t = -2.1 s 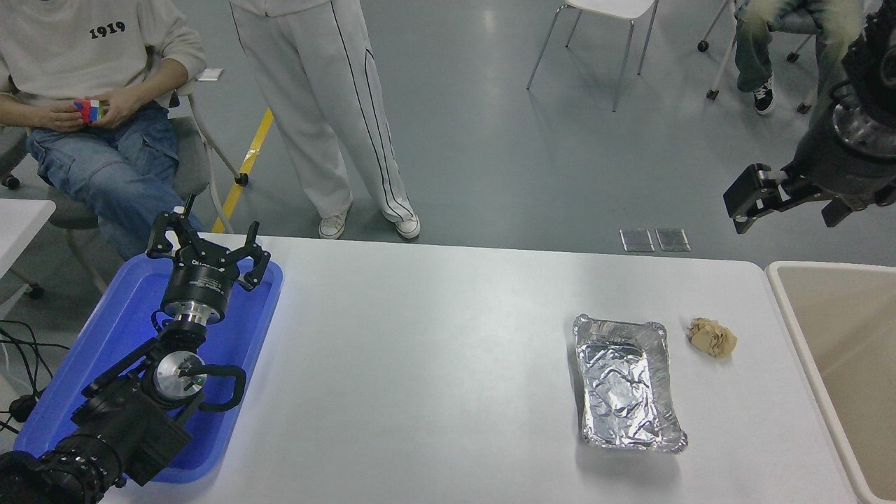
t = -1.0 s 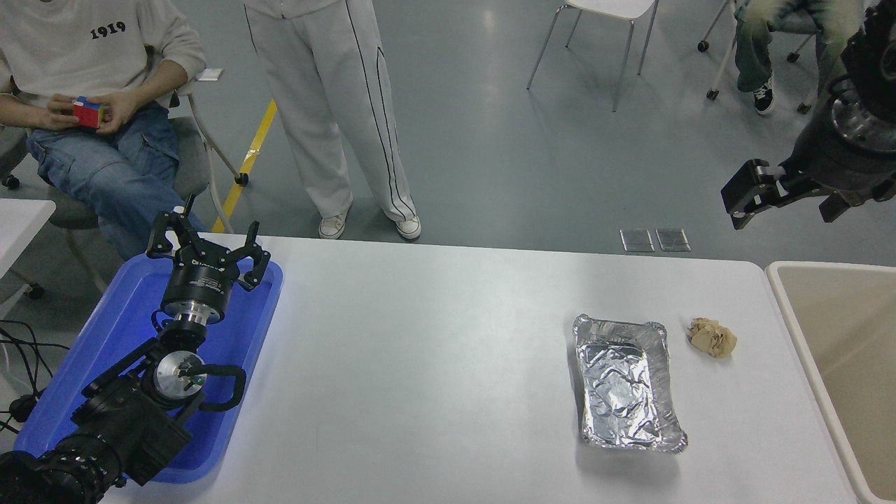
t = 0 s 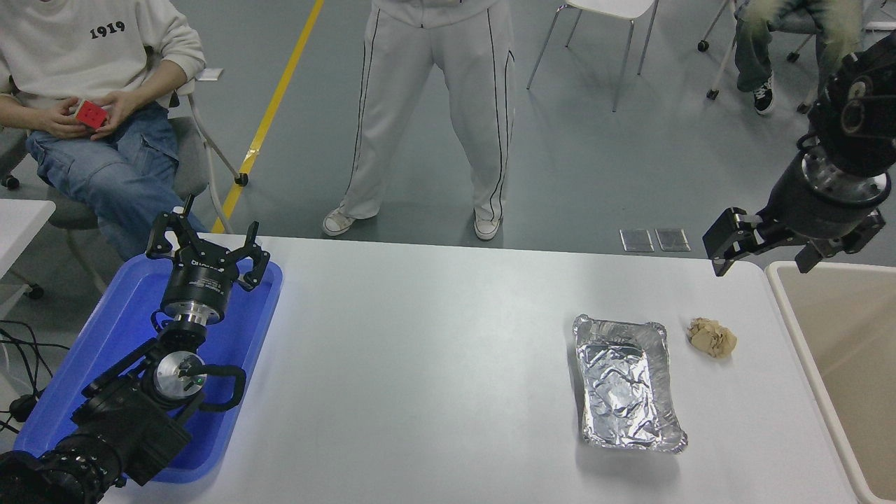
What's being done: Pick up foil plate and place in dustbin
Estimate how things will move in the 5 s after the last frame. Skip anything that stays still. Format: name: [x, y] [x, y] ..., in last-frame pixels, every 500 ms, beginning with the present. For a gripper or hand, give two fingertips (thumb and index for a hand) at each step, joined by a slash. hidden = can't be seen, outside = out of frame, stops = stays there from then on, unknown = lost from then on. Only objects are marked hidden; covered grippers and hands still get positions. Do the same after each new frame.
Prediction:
aluminium foil tray: [626, 385] [626, 385] [626, 385] [626, 385] [626, 385] [625, 385] [620, 385] [625, 387] [646, 373] [667, 342] [692, 307]
robot's right gripper: [725, 264]/[804, 262] [695, 310]/[767, 311] [663, 338]/[727, 343] [652, 359]/[711, 367] [651, 376]/[705, 385] [644, 396]/[676, 402] [660, 407]/[660, 407] [663, 413]/[663, 413] [693, 393]/[693, 393] [720, 356]/[720, 356] [754, 322]/[754, 322]

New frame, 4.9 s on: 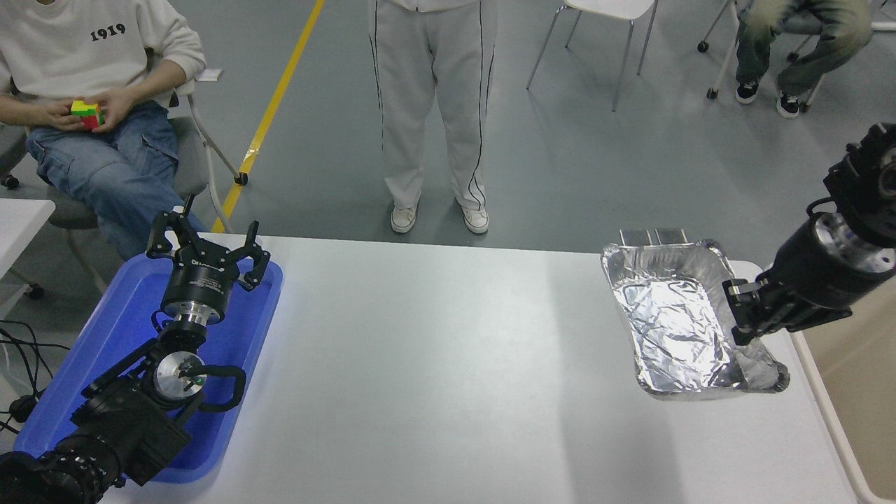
aluminium foil tray: [686, 319] [710, 268] [736, 259] [830, 294] [895, 309] [895, 317] [895, 316] [895, 322] [895, 337] [895, 353] [895, 364]
robot's right gripper: [743, 335]/[743, 335] [771, 285]/[771, 285] [804, 279]/[804, 279] [895, 322]/[895, 322] outside outside outside outside outside outside outside

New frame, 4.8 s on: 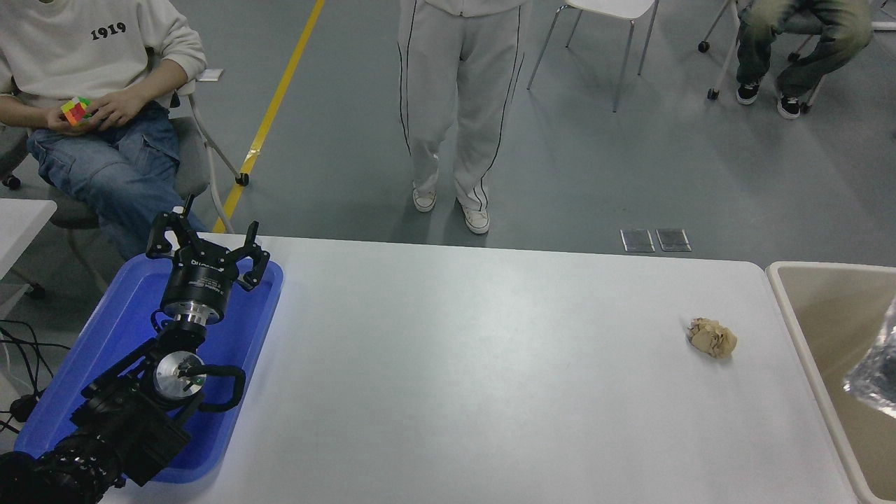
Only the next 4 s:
Rubik's cube: [76, 111] [86, 108] [86, 107] [83, 109] [87, 113] [94, 118] [97, 124] stops
left hand: [60, 112]/[74, 127] [71, 110]/[86, 122] [72, 108]/[85, 124] [69, 109]/[82, 125] [73, 109]/[86, 124] [80, 112]/[91, 125] [87, 121]/[95, 134] stops
right hand: [88, 108]/[87, 125] [96, 101]/[95, 119] [92, 92]/[92, 115] [91, 88]/[91, 110] [94, 93]/[96, 117] [96, 102]/[99, 133] [102, 108]/[106, 137] stops
robot's right gripper: outside outside outside outside outside [864, 340]/outside [830, 340]/outside [772, 286]/[857, 295] [721, 250]/[802, 251]

